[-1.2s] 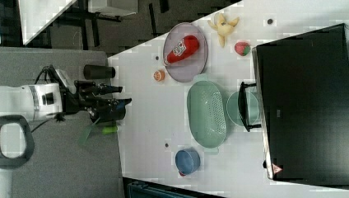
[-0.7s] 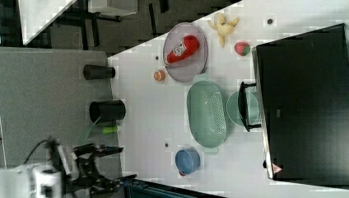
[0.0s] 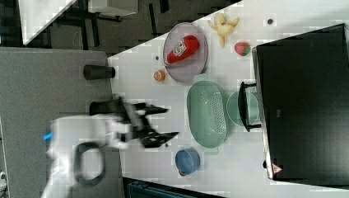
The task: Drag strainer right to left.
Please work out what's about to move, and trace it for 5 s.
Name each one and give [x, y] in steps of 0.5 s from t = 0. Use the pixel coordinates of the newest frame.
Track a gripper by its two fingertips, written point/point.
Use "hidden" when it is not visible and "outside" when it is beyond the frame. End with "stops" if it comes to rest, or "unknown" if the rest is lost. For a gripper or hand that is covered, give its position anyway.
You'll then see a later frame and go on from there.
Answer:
green oval strainer: [207, 114] [206, 114] [206, 114] [204, 113] [197, 116] [189, 118] [176, 122] [164, 124] [155, 121] [147, 120] [142, 123]
black robot gripper: [168, 110]/[179, 133] [180, 108]/[188, 131] [191, 107]/[197, 129] [201, 106]/[204, 127] [195, 108]/[197, 130] [187, 111]/[189, 132] [173, 115]/[174, 135] [162, 116]/[163, 136] [155, 114]/[156, 132] [148, 114]/[149, 132] [144, 121]/[144, 138]

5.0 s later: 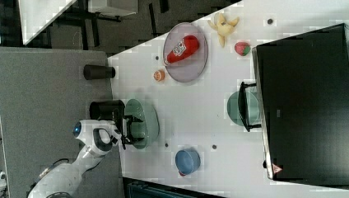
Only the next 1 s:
black robot gripper: [143, 121]/[144, 138] [128, 107]/[131, 130] [113, 93]/[117, 121]

